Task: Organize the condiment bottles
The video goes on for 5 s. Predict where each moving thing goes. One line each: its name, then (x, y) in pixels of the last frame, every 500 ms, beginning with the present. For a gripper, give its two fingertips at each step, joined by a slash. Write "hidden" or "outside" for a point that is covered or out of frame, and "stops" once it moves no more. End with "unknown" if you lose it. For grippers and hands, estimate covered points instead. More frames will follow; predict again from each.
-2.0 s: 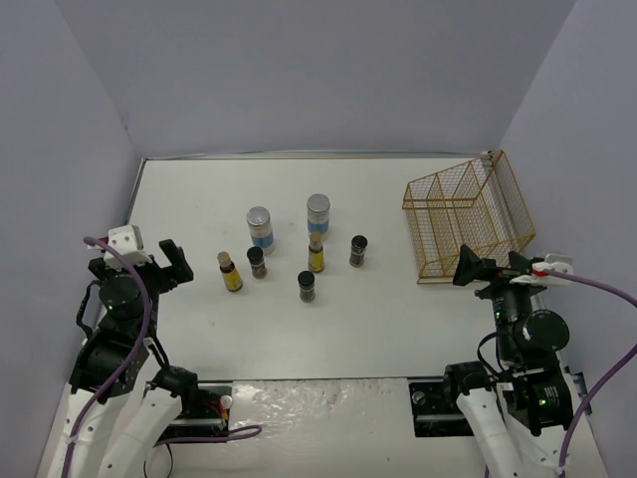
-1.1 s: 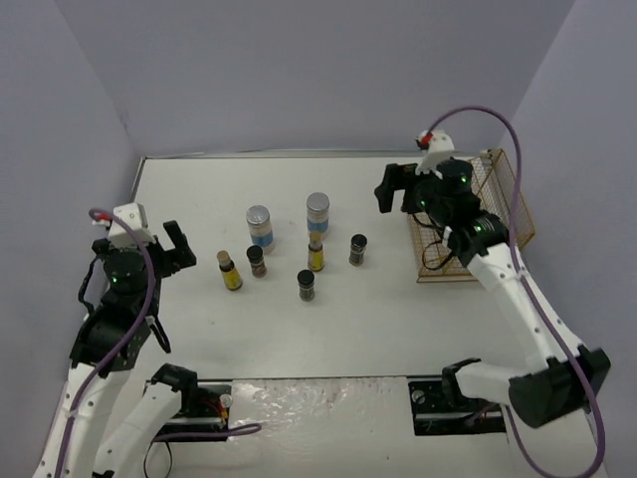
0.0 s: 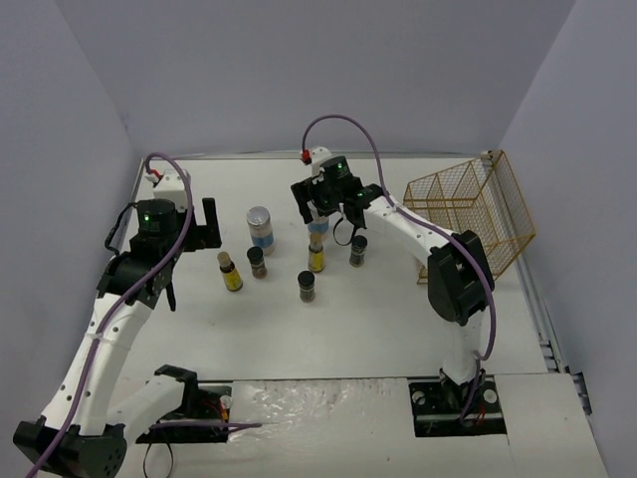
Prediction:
silver-lidded jar with blue label: (317, 217) (320, 215) (393, 166) hidden hidden hidden (490, 197) (486, 201) (484, 202) stops
right gripper: (307, 222)/(343, 207) (312, 219)/(337, 209) (383, 164)/(412, 164) (458, 145)/(489, 155) (488, 159)/(519, 171) (485, 172)/(512, 183) (480, 181)/(506, 191) (478, 185)/(502, 195) (476, 187)/(501, 197) (476, 187)/(501, 197) (470, 180)/(508, 197)

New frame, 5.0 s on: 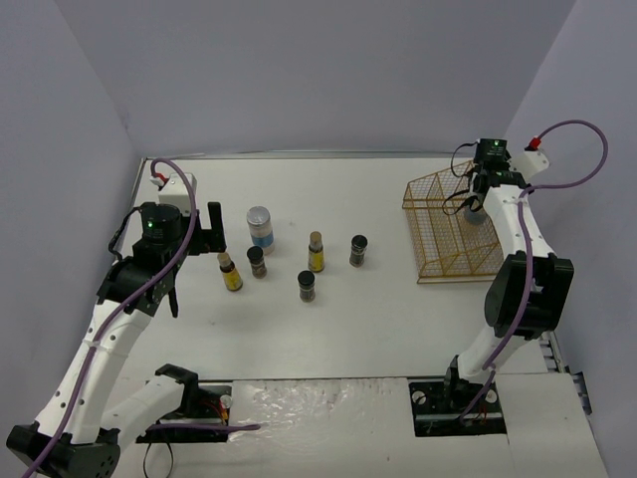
silver-lidded jar with blue label: (260, 230) (260, 230) (260, 230) (260, 230) (260, 230) (260, 230) (261, 229) (278, 211) (465, 146) hidden hidden
right gripper: (470, 179)/(509, 197) (468, 173)/(510, 192) (452, 161)/(498, 179) (346, 197)/(390, 191) (278, 231)/(311, 209) (260, 239)/(288, 216) (259, 238)/(281, 220) (273, 222)/(293, 208) (448, 140)/(482, 150) (489, 179)/(521, 193) (487, 189)/(517, 202)

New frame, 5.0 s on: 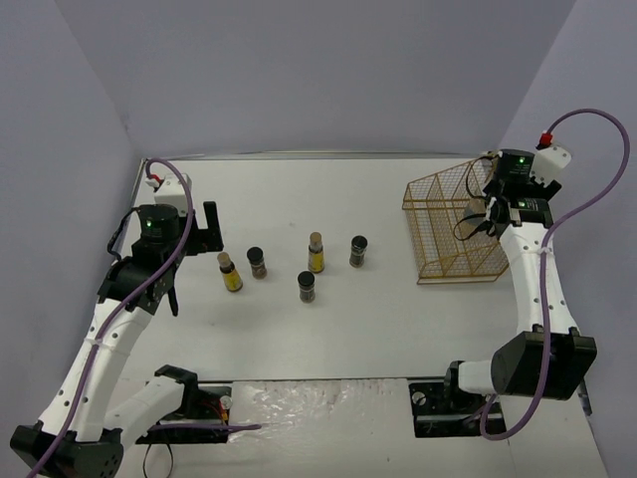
yellow-label bottle with tan cap: (316, 253) (316, 253) (316, 253) (316, 253) (316, 253) (316, 253) (316, 253) (316, 253) (318, 248) (390, 179) (465, 178)
right gripper: (487, 189)/(517, 202) (482, 202)/(509, 213) (478, 204)/(508, 216) (472, 199)/(513, 216) (433, 187)/(483, 199) (352, 227)/(393, 221) (317, 250)/(347, 237) (313, 251)/(326, 244) (315, 244)/(326, 239) (388, 171)/(401, 170) (462, 168)/(475, 172)

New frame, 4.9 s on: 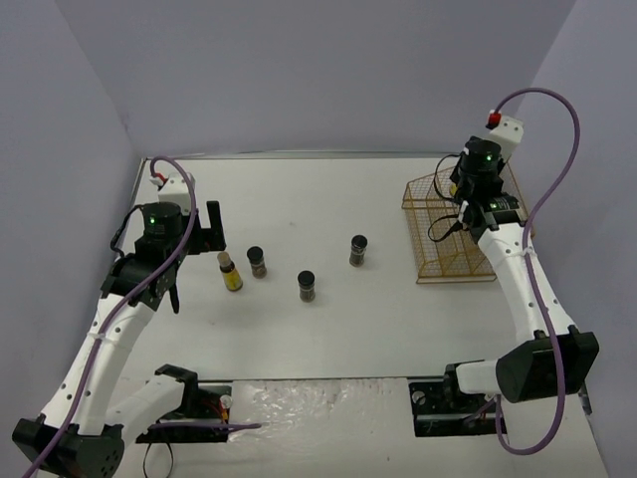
yellow-label bottle with tan cap: (465, 178) hidden (452, 209) stops
yellow-label bottle with tan cap: (230, 272) (230, 272) (230, 272) (230, 272) (230, 272) (230, 272) (229, 272) (218, 247) (280, 208) (317, 227) (324, 233)
left gripper: (213, 201)/(157, 203) (213, 202)/(157, 204) (213, 201)/(157, 203) (213, 201)/(157, 203) (219, 205)/(166, 207) (230, 213)/(186, 216) (229, 250)/(215, 253) (216, 221)/(204, 224) (284, 187)/(272, 187) (323, 211)/(311, 209) (330, 219)/(318, 217)
right gripper: (463, 165)/(476, 169) (457, 182)/(470, 186) (445, 193)/(466, 199) (433, 193)/(476, 204) (431, 196)/(475, 213) (432, 218)/(475, 237) (430, 236)/(474, 256) (430, 241)/(474, 260) (429, 245)/(475, 262) (430, 248)/(476, 264) (429, 251)/(476, 265)

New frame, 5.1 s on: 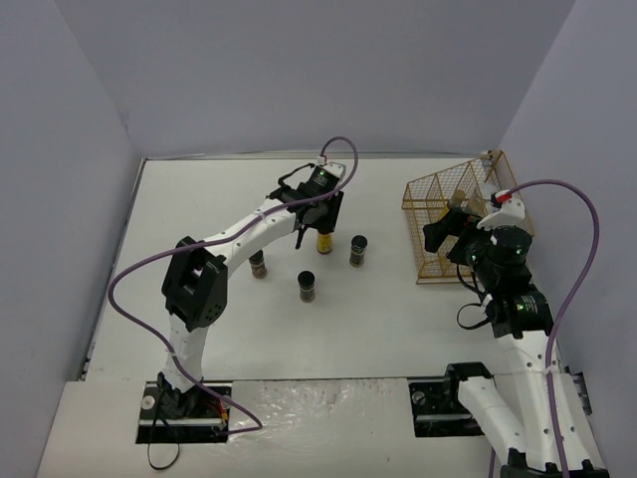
left gripper: (330, 220)/(318, 218) (321, 172)/(278, 170) (223, 157)/(164, 162) (199, 205)/(141, 208) (195, 218)/(136, 221) stops
right gripper: (429, 251)/(476, 265) (407, 243)/(453, 254) (355, 246)/(398, 245) (328, 247)/(363, 237) (321, 237)/(343, 229) (329, 222)/(341, 218) (379, 211)/(391, 209) (457, 202)/(470, 206) (455, 208)/(468, 212) (456, 215)/(469, 219) (448, 212)/(474, 220)

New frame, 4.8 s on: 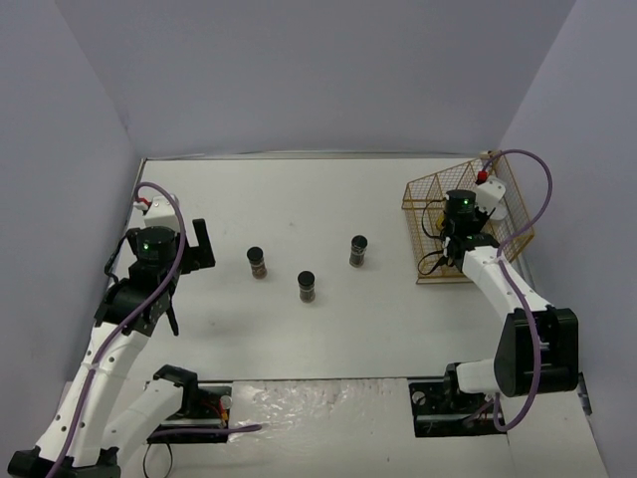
small black-capped spice shaker: (358, 251) (358, 251) (358, 251) (358, 251) (359, 250) (395, 209) (422, 202) (427, 207) stops
right gripper: (455, 216)/(469, 220) (439, 208)/(479, 221) (392, 226)/(437, 232) (354, 249)/(392, 245) (350, 252)/(372, 247) (387, 208)/(406, 207) (413, 198)/(432, 199) (407, 201)/(440, 204) (395, 201)/(439, 205) (324, 276)/(360, 260) (300, 310)/(327, 286)

